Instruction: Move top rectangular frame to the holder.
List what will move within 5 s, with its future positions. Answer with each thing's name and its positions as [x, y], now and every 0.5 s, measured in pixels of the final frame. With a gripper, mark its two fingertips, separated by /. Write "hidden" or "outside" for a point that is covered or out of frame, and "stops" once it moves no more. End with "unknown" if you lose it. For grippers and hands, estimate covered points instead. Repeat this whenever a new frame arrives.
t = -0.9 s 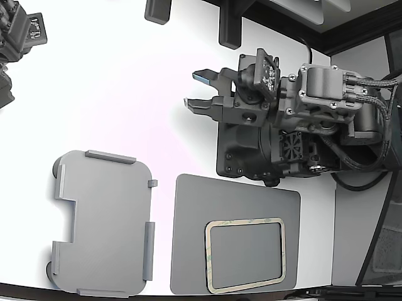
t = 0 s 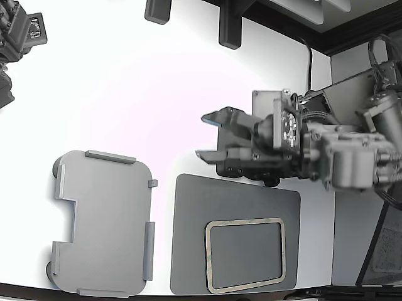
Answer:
rectangular frame with tan adhesive backing: [246, 254] [246, 254] [246, 254] [246, 254] [246, 254] [246, 254] [247, 256] [212, 285] [145, 253] [118, 235] [108, 227]
right gripper: [202, 119]/[197, 154] [238, 192]/[237, 221] [246, 220]/[246, 245] [234, 213]/[236, 236] [230, 211]/[231, 231] [232, 217]/[232, 227] [235, 222]/[235, 226] [216, 239]/[215, 243] [172, 219]/[171, 221] [152, 208]/[150, 210] [143, 203]/[141, 205]

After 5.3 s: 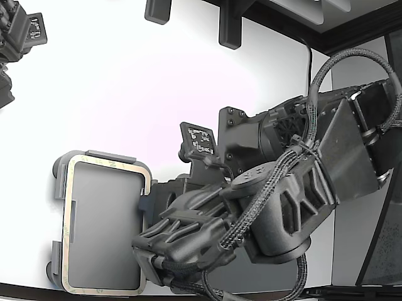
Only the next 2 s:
right gripper: [141, 202]/[139, 203] [140, 201]/[137, 201] [140, 198]/[133, 197] [182, 90]/[163, 103] [197, 64]/[186, 90]

